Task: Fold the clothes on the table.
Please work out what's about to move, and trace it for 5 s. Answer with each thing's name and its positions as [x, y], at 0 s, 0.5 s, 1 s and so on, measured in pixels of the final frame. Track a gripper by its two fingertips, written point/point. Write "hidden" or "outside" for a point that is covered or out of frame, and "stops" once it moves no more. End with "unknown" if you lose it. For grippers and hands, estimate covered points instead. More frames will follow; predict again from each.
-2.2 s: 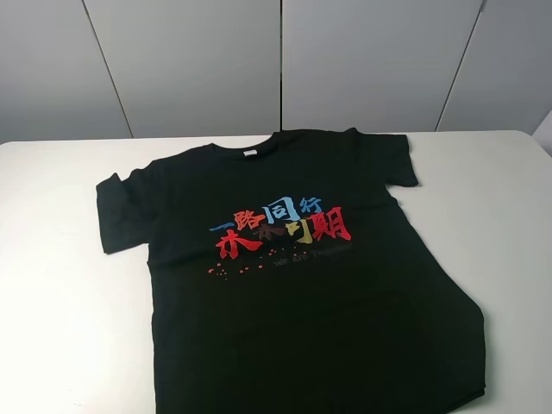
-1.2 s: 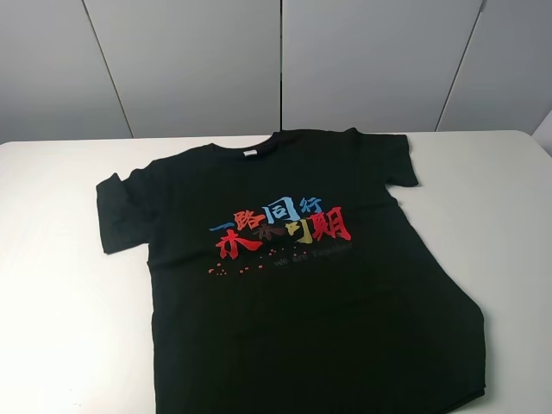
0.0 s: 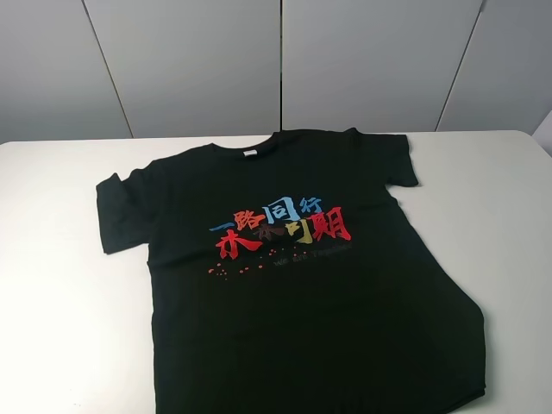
left gripper: outside outside outside [130, 222]/[136, 218] [161, 271]/[168, 267] [160, 280]/[167, 276] [161, 285]/[168, 281] [160, 283]/[168, 274] [156, 278]/[166, 260] [151, 278]/[163, 259] [142, 279]/[155, 262]
right gripper: outside outside [467, 71]/[462, 56] [420, 158]/[413, 149] [404, 200]/[397, 194] [396, 209]/[389, 203] [388, 217]/[381, 211] [385, 219]/[377, 213] [382, 221]/[373, 212] [374, 231]/[365, 219] [365, 223]/[358, 210]

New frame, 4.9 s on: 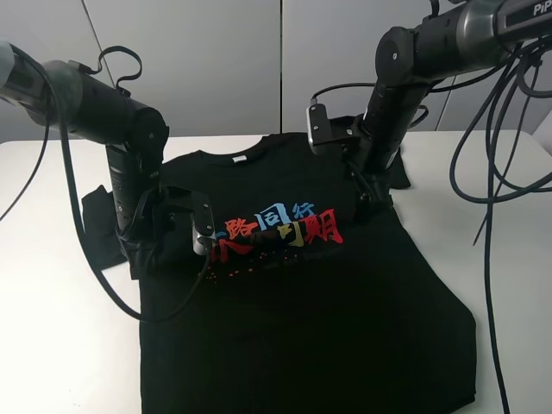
black printed T-shirt: [285, 279] [285, 279] [285, 279] [285, 279] [288, 274] [294, 251] [303, 194] [308, 152] [313, 110] [306, 145] [295, 198]
left gripper: [142, 279]/[155, 262] [142, 279]/[155, 262] [143, 278]/[153, 266] [143, 277]/[151, 270] [147, 269]/[153, 264] [159, 226]/[164, 220] [163, 134]/[169, 129] [173, 98]/[178, 93] [182, 62]/[187, 57] [175, 94]/[180, 89] [153, 177]/[159, 173]
right gripper: [363, 223]/[356, 210] [377, 220]/[368, 206] [381, 222]/[373, 211] [386, 223]/[378, 216] [390, 214]/[384, 209] [409, 177]/[403, 172] [439, 112]/[431, 106] [443, 88]/[435, 83] [446, 64]/[438, 59] [440, 117]/[432, 112] [441, 199]/[432, 193]

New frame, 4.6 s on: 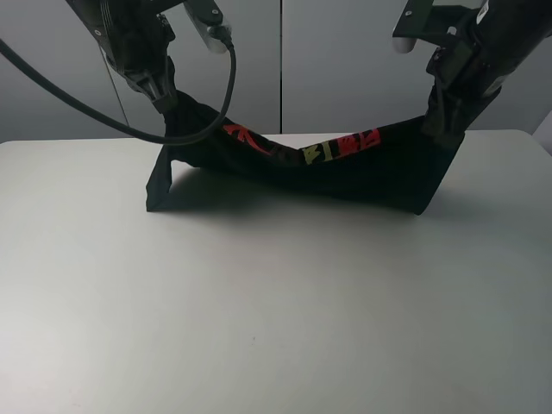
black printed T-shirt: [302, 165] [292, 210] [295, 233] [297, 238] [292, 236] [287, 232] [285, 225] [284, 220] stops
left gripper: [171, 112]/[176, 107] [146, 203]/[153, 199] [144, 200]/[151, 195] [150, 189]/[157, 183] [172, 184]/[179, 178] [187, 183]/[194, 176] [192, 178]/[199, 172] [191, 176]/[201, 170] [170, 187]/[194, 181] [148, 197]/[186, 191] [125, 214]/[168, 218]
right gripper: [437, 142]/[429, 136] [442, 221]/[433, 215] [445, 246]/[435, 239] [443, 239]/[434, 231] [420, 226]/[412, 219] [400, 222]/[392, 214] [390, 215]/[383, 208] [387, 210]/[376, 203] [407, 211]/[375, 205] [427, 213]/[374, 207] [437, 220]/[376, 215]

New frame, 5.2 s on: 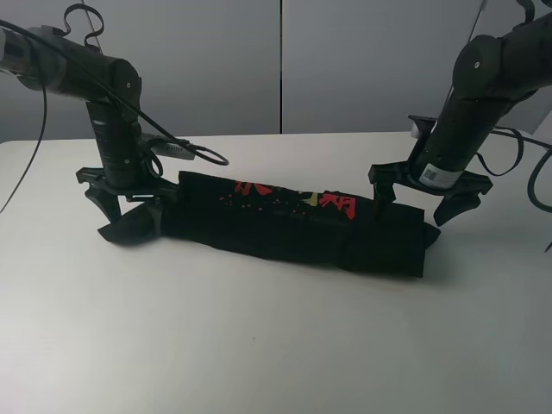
black printed T-shirt: [281, 223] [281, 223] [281, 223] [281, 223] [281, 223] [281, 223] [281, 222] [277, 220] [270, 218] [265, 204] [248, 196]
left gripper: [116, 223]/[158, 232] [128, 212]/[168, 219] [126, 201]/[167, 206] [125, 211]/[166, 215] stops
right gripper: [438, 225]/[377, 219] [436, 225]/[376, 219] [430, 233]/[371, 227] [425, 242]/[368, 231] [423, 243]/[366, 230] [422, 248]/[365, 233] [416, 244]/[366, 232] [384, 225]/[373, 220] [370, 218]/[360, 212] [354, 181]/[346, 174] [316, 157]/[310, 150]

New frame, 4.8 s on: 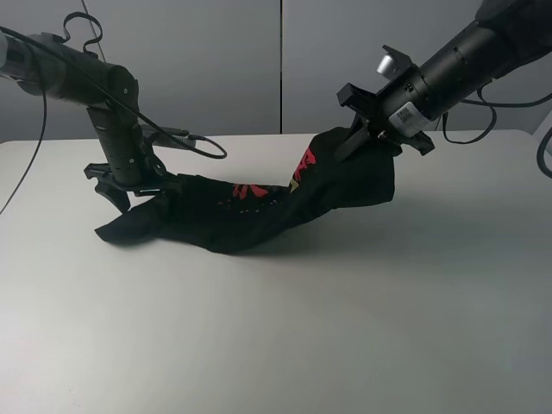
black printed T-shirt: [260, 196] [230, 197] [211, 211] [203, 212] [200, 212] [197, 212] [196, 213] [195, 213] [188, 207] stops
left gripper: [125, 212]/[165, 216] [125, 212]/[165, 216] [126, 212]/[165, 216] [127, 213]/[167, 216] [128, 213]/[167, 216] [129, 213]/[169, 217] [132, 190]/[173, 195] [136, 140]/[180, 147] [137, 107]/[182, 114] [135, 106]/[179, 114] [115, 92]/[161, 101]
right gripper: [340, 159]/[334, 152] [280, 155]/[275, 148] [243, 182]/[239, 175] [218, 180]/[214, 173] [207, 182]/[203, 175] [201, 186]/[197, 179] [198, 189]/[195, 182] [198, 188]/[194, 181] [173, 155]/[174, 147] [160, 146]/[167, 134] [209, 173]/[212, 162]

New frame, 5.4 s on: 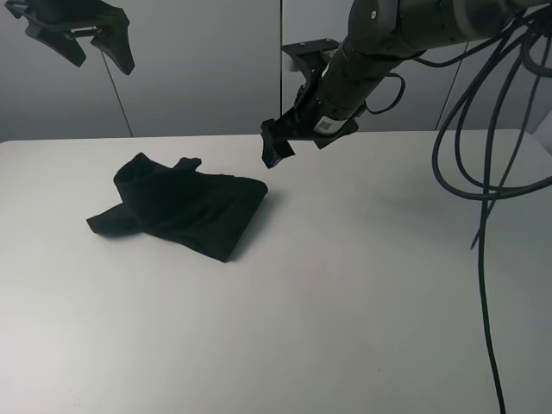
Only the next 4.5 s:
left gripper: [80, 66]/[129, 73] [0, 79]/[53, 88] outside outside outside outside outside outside outside outside
right gripper: [270, 167]/[289, 154] [332, 145]/[362, 135] outside outside outside outside outside outside outside outside

